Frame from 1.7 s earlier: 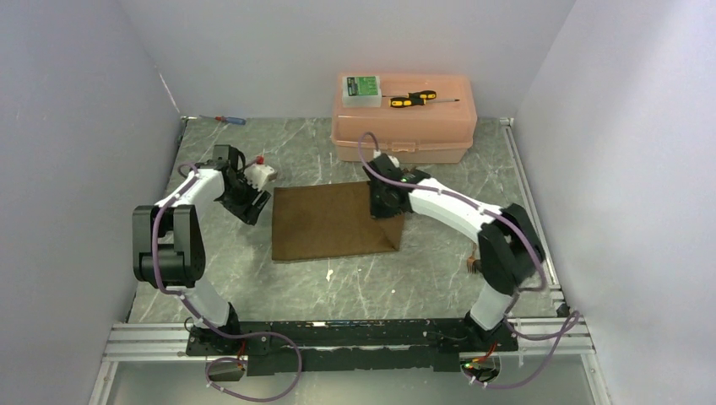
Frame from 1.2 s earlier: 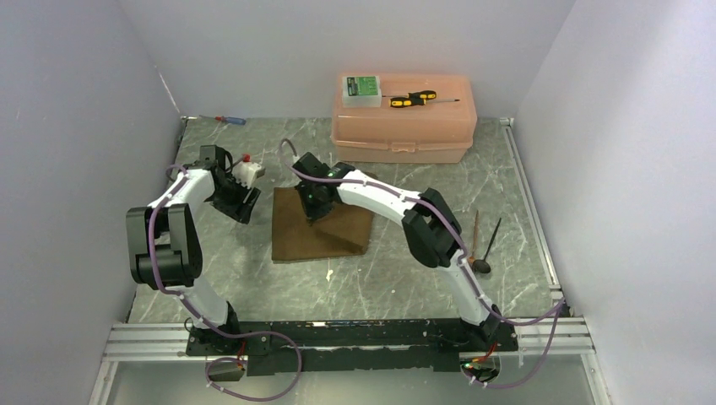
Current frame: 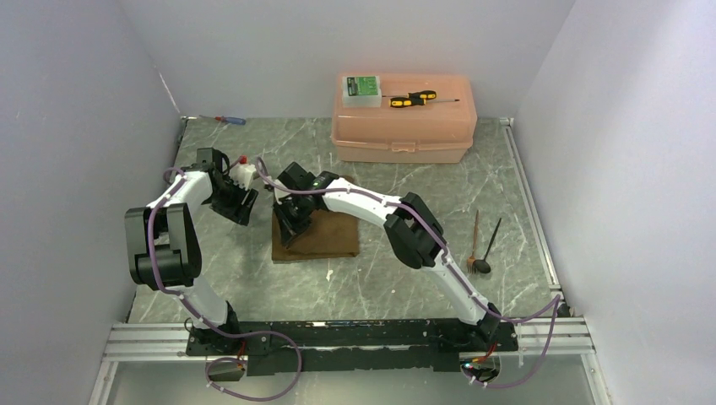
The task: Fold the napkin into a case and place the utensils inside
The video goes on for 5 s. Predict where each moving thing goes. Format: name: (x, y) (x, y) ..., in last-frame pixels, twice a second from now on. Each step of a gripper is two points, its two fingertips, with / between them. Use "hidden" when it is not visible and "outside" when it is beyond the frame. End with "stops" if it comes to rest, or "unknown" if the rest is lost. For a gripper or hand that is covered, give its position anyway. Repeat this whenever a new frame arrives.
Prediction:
robot's left gripper: (233, 215)/(248, 223) (233, 215)/(248, 223) (233, 215)/(248, 223) (246, 205)/(261, 214) (269, 222)/(282, 233) (269, 223)/(278, 237) (274, 203)/(284, 218) (271, 213)/(282, 227) (257, 225)/(267, 239) (246, 201)/(260, 215) (249, 209)/(261, 218)
robot's right gripper: (284, 244)/(284, 244) (280, 243)/(281, 242) (274, 250)/(285, 243) (310, 179)/(312, 179) (338, 186)/(338, 186) (348, 198)/(349, 198) (378, 221)/(379, 221) (360, 193)/(361, 193) (361, 203)/(362, 202) (327, 178)/(335, 175) (316, 185)/(326, 180)

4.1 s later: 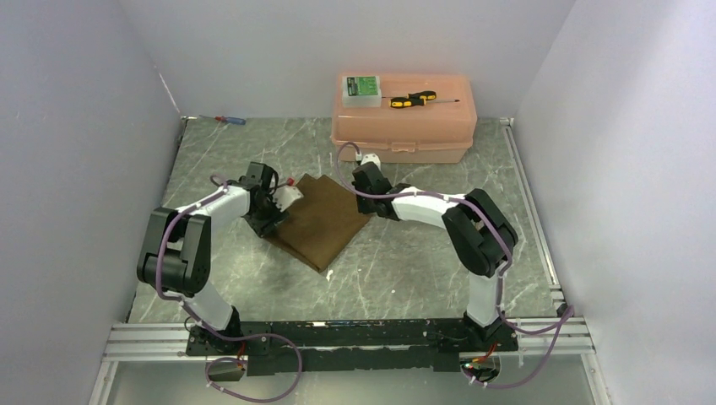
robot's left gripper: (254, 220)/(264, 233) (243, 199)/(257, 211) (248, 210)/(260, 218) (251, 212)/(257, 216) (252, 212)/(257, 216) (252, 212)/(258, 215) (251, 206)/(260, 211) (262, 199)/(272, 203) (264, 199)/(274, 204) (268, 200)/(277, 204) (271, 213)/(279, 218)
robot's right gripper: (361, 204)/(364, 204) (318, 178)/(327, 174) (315, 185)/(327, 179) (315, 181)/(327, 174) (320, 178)/(321, 177) (320, 176)/(323, 175) (316, 178)/(318, 177) (318, 189)/(319, 188) (318, 233)/(319, 232) (320, 250)/(320, 250) (315, 257)/(318, 253)

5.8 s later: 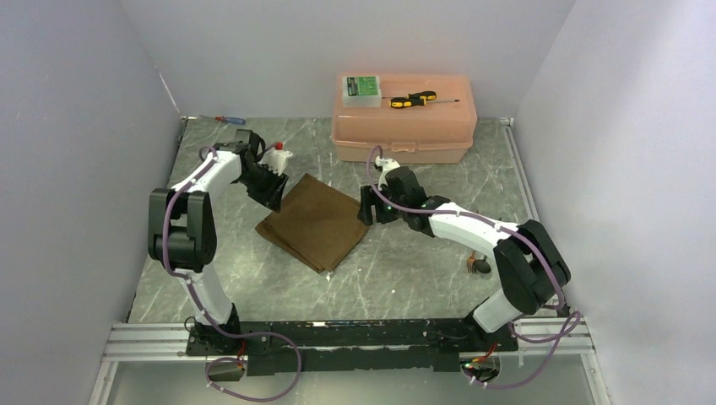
robot's left gripper: (273, 206)/(280, 210) (274, 216)/(280, 220) (273, 216)/(277, 219) (274, 218)/(274, 218) (272, 220)/(272, 220) (266, 209)/(270, 213) (273, 209)/(279, 213) (273, 218)/(278, 223) (271, 219)/(276, 224) (271, 222)/(271, 222) (268, 219)/(270, 221)
robot's right gripper: (358, 216)/(378, 211) (363, 228)/(378, 226) (363, 222)/(368, 222) (367, 213)/(367, 213) (363, 216)/(366, 216) (362, 201)/(371, 200) (355, 189)/(365, 188) (362, 202)/(372, 201) (359, 205)/(372, 204) (359, 203)/(372, 202) (359, 214)/(374, 213)

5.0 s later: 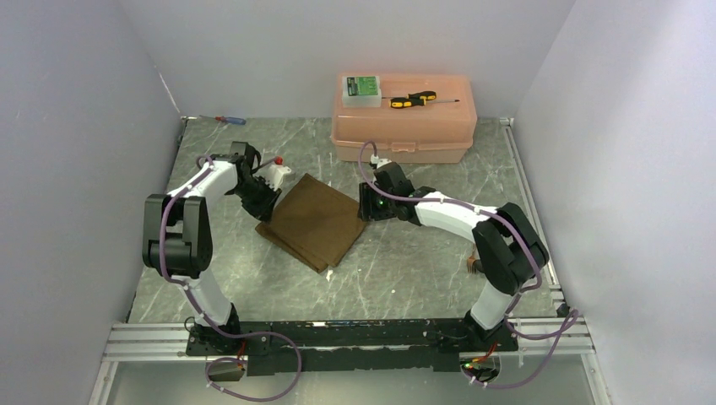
robot's right gripper: (359, 215)/(374, 213) (361, 216)/(376, 214) (361, 216)/(376, 215) (360, 216)/(375, 214) (360, 216)/(374, 215) (342, 199)/(348, 199) (358, 209)/(359, 209) (365, 210)/(366, 210) (358, 208)/(364, 209) (361, 210)/(362, 210) (358, 204)/(370, 204)

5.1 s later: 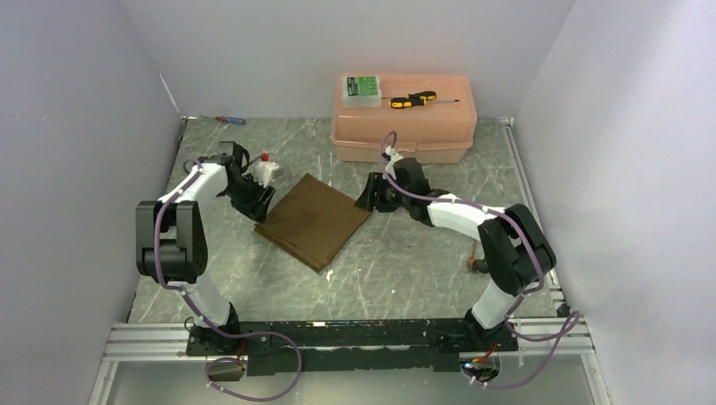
robot's left gripper: (255, 214)/(265, 221) (254, 220)/(262, 224) (257, 227)/(262, 230) (263, 238)/(269, 241) (248, 206)/(264, 215) (245, 199)/(261, 209) (246, 202)/(261, 212) (250, 210)/(262, 224) (261, 218)/(265, 241) (273, 236)/(274, 263) (278, 223)/(280, 249)
robot's right gripper: (355, 205)/(367, 205) (347, 229)/(360, 231) (350, 209)/(365, 212) (349, 193)/(365, 194) (339, 223)/(361, 210) (331, 256)/(347, 234) (323, 263)/(335, 240) (328, 265)/(339, 246) (331, 255)/(335, 249) (334, 248)/(334, 247) (335, 248)/(335, 247)

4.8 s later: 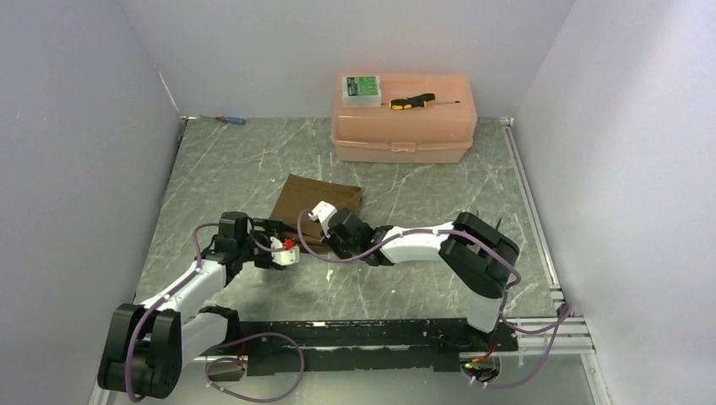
brown cloth napkin: (315, 216) (315, 216) (315, 216) (316, 217) (317, 217) (318, 216) (310, 250) (306, 270) (308, 258) (306, 236) (307, 237)
robot's left gripper: (278, 224)/(279, 250) (281, 227)/(282, 255) (283, 220)/(284, 249) (285, 223)/(283, 250) (285, 230)/(283, 244) (286, 235)/(286, 235) (276, 241)/(276, 241) (268, 252)/(268, 252) (278, 209)/(278, 210) (271, 178)/(283, 197) (290, 184)/(297, 200)
robot's right gripper: (335, 247)/(335, 247) (336, 247)/(336, 247) (337, 248)/(337, 247) (339, 248)/(340, 248) (342, 246)/(343, 245) (344, 244)/(345, 244) (341, 256)/(342, 256) (340, 256)/(341, 255) (339, 222)/(339, 222) (348, 220)/(350, 219) (352, 212)/(367, 210)

